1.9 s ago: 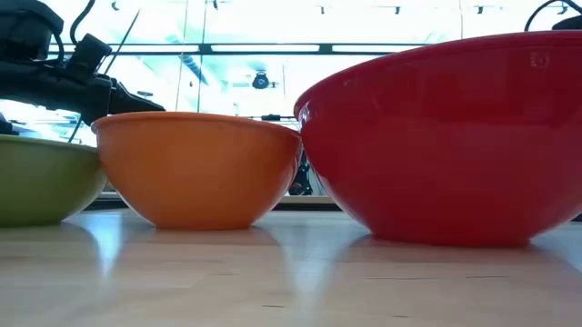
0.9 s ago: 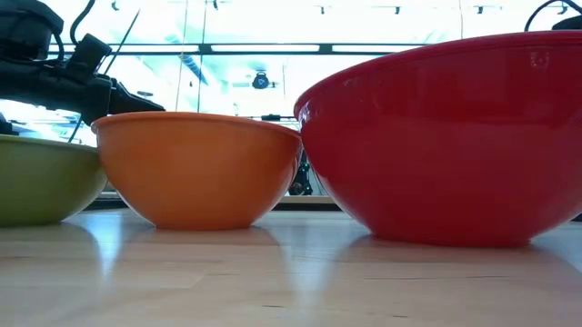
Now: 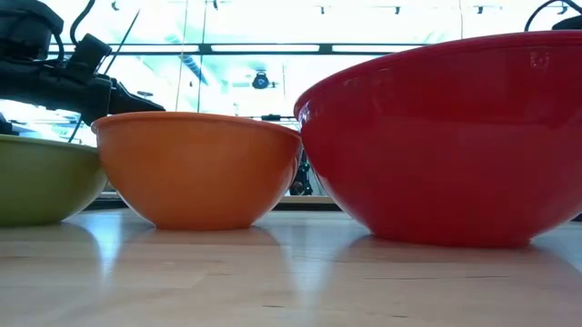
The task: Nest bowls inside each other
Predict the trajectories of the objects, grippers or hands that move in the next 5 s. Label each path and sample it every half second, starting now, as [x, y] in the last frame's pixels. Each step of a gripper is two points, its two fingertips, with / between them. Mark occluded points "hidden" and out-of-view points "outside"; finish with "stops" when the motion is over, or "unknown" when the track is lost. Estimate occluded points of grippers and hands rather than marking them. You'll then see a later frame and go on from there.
large red bowl: [453, 139] [453, 139] [453, 139] [453, 139] [453, 139] [453, 139] [453, 139] [453, 139] [453, 139] [472, 138] [485, 138]
orange bowl: [198, 170] [198, 170] [198, 170] [198, 170] [198, 170] [198, 170] [198, 170] [198, 170] [210, 171] [239, 177] hidden
robot's left gripper: [162, 109]/[163, 112] [143, 23]/[143, 8] [150, 4]/outside outside outside outside outside [194, 57]/[204, 42] [169, 96]/[184, 83] [161, 95]/[178, 79] [155, 89]/[172, 70]
robot's right gripper: [445, 109]/[446, 113] [445, 109]/[446, 113] [440, 70]/[440, 77] [382, 12]/[382, 20] outside [298, 24]/[299, 31] [275, 80]/[277, 92] [253, 122]/[261, 138] [259, 168]/[265, 174] [270, 175]/[271, 176] [271, 109]/[271, 110]

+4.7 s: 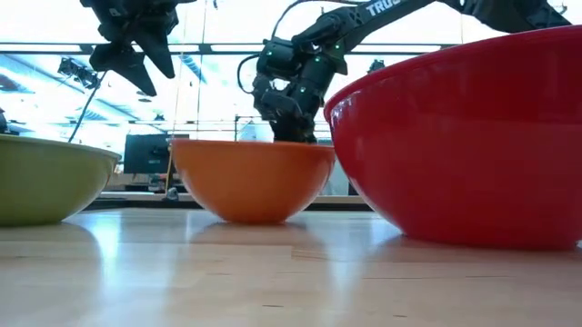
large red bowl: [485, 138] [485, 138] [486, 138] [493, 138] [503, 138] [511, 138] stops
lime green bowl: [24, 179] [24, 179] [24, 179] [24, 179] [24, 179] [24, 179] [24, 179] [23, 179] [34, 178] [101, 178] [105, 178]
robot's left gripper: [156, 95]/[173, 78] [153, 82]/[168, 60] [140, 86]/[150, 64] [96, 128]/[78, 116] [103, 142]/[78, 138] [89, 158]/[62, 159] [83, 172]/[58, 172] [91, 174]/[86, 175] [97, 176]/[94, 175] [142, 174]/[150, 171] [150, 153]/[163, 143]
robot's right gripper: [271, 163]/[271, 163] [296, 78]/[296, 79] [389, 100]/[388, 101] [416, 122]/[406, 128] [414, 82]/[400, 94] [412, 67]/[402, 75] [409, 62]/[399, 71] [440, 132]/[429, 138] [406, 83]/[399, 92] [364, 65]/[363, 75] [273, 88]/[277, 98]

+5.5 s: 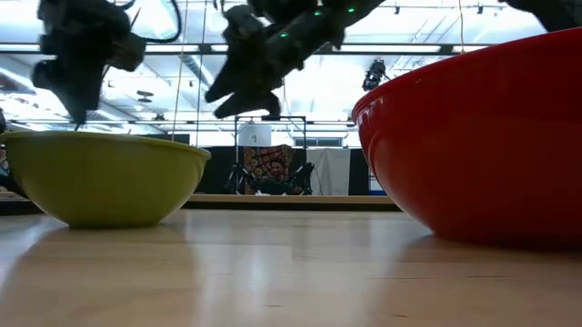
lime green bowl: [105, 178] [105, 178] [186, 163] [284, 108] [396, 52] [477, 18] hidden hidden hidden hidden hidden
robot's left gripper: [83, 123]/[95, 109] [58, 116]/[67, 101] [78, 84]/[86, 62] [29, 69]/[14, 26] [36, 62]/outside [23, 55]/outside outside outside outside outside outside
robot's right gripper: [204, 93]/[213, 109] [181, 149]/[196, 162] [219, 175]/[220, 175] [263, 94]/[263, 95] [364, 25]/[363, 27] [427, 53]/[426, 55] [453, 98]/[444, 106] [427, 53]/[416, 68] [408, 30]/[400, 45] [406, 29]/[399, 44] [403, 29]/[395, 44]

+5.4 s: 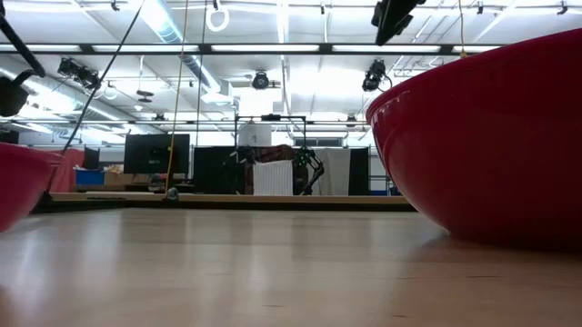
teal bowl: hidden [13, 160] [139, 145] [205, 120] [226, 114] [248, 120] [273, 127] [352, 53] [432, 72] hidden hidden
robot's left gripper: outside outside [112, 147]/[114, 147] [171, 131]/[172, 130] [195, 123]/[198, 121] [193, 126]/[209, 112] [199, 113]/[222, 85] [178, 77]/[192, 46] [164, 73]/[166, 31] [129, 81]/[132, 28] [104, 86]/[113, 29]
robot's right gripper: [385, 27]/[379, 41] [308, 50]/[309, 62] [230, 75]/[240, 88] [227, 80]/[242, 93] [238, 104]/[249, 108] [244, 110]/[248, 111] [269, 128]/[270, 128] [339, 72]/[339, 74] [432, 76]/[431, 79] [497, 138]/[494, 141] [476, 106]/[467, 118]

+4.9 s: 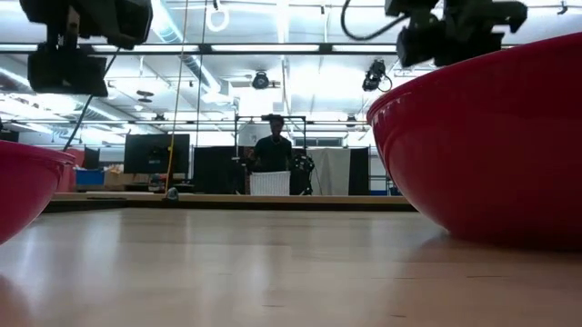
small pink bowl: [5, 191] [5, 191] [5, 191] [5, 191] [6, 191] [38, 185] [163, 136] [241, 95] [268, 66] [275, 53] [281, 43]
robot's left gripper: [103, 93]/[113, 38] [59, 101]/[55, 41] [8, 123]/outside outside outside outside [144, 158]/[145, 157] [205, 124]/[206, 124] [239, 79]/[240, 78] [247, 71]/[247, 70] [254, 61]/[255, 60]
robot's right gripper: [469, 115]/[460, 126] [502, 128]/[489, 134] [494, 117]/[481, 121] [500, 112]/[487, 115] [464, 68]/[457, 74] [437, 20]/[431, 31] [360, 23]/[362, 39] [323, 8]/[335, 30] [317, 12]/[336, 23] [301, 10]/[318, 26] [289, 36]/[305, 47]

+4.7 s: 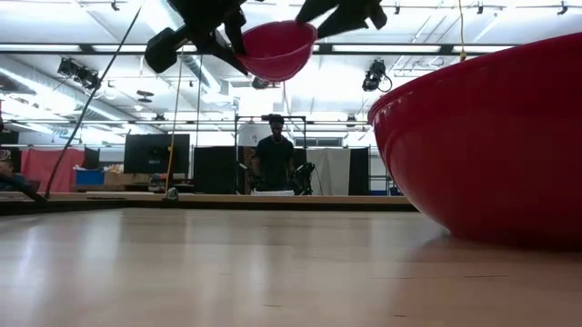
small pink bowl: [276, 51] [283, 40] [302, 44] [398, 57] hidden hidden hidden hidden hidden hidden hidden
robot's left gripper: [248, 69]/[249, 68] [256, 59]/[257, 59] [260, 59]/[281, 41] [267, 41]/[296, 6] [211, 40]/[235, 10] [161, 34]/[178, 12] [142, 48]/[154, 24] [129, 64]/[136, 45] [128, 101]/[132, 89] [135, 117]/[135, 116] [137, 113]/[137, 113]
robot's right gripper: [298, 19]/[315, 33] [289, 40]/[300, 47] [299, 55]/[303, 57] [381, 58]/[380, 60] [473, 123]/[470, 125] [490, 110]/[473, 124] [474, 74]/[465, 90] [450, 50]/[448, 68] [460, 67]/[458, 86] [461, 74]/[459, 93] [445, 87]/[446, 102]

